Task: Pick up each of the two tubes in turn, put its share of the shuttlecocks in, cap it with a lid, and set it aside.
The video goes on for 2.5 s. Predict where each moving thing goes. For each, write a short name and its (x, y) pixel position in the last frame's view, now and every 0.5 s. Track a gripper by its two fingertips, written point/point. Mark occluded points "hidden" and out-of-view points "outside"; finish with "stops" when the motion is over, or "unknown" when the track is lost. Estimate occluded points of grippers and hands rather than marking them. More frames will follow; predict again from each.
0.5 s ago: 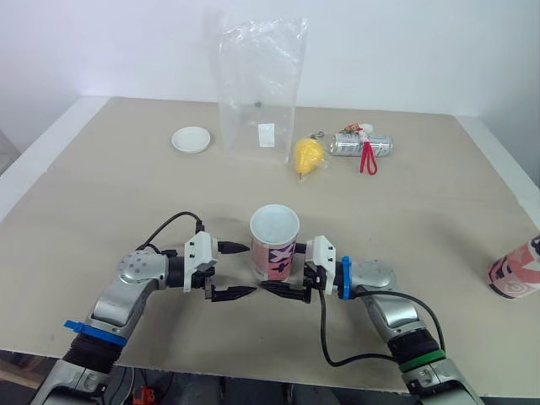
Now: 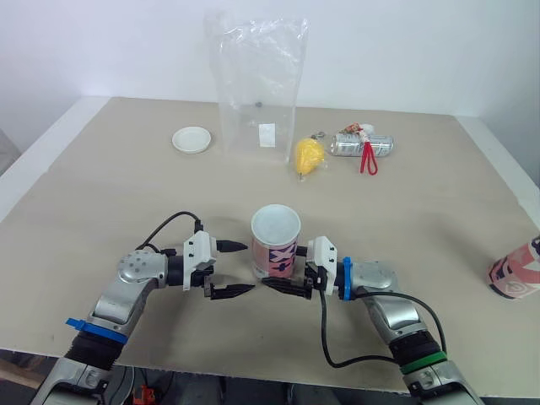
pink tube with purple X pattern and white lid: (275, 244) (311, 234) (419, 219) (451, 223) (458, 230) (458, 230)
left gripper: (248, 247)/(255, 286) (253, 245)/(260, 284) (263, 244)/(270, 283) (271, 238)/(279, 279) (275, 237)/(284, 278) (275, 236)/(284, 278)
right gripper: (262, 280)/(268, 248) (287, 267)/(302, 240) (374, 237)/(409, 231) (404, 238)/(443, 237) (409, 245)/(451, 245) (409, 265)/(450, 267)

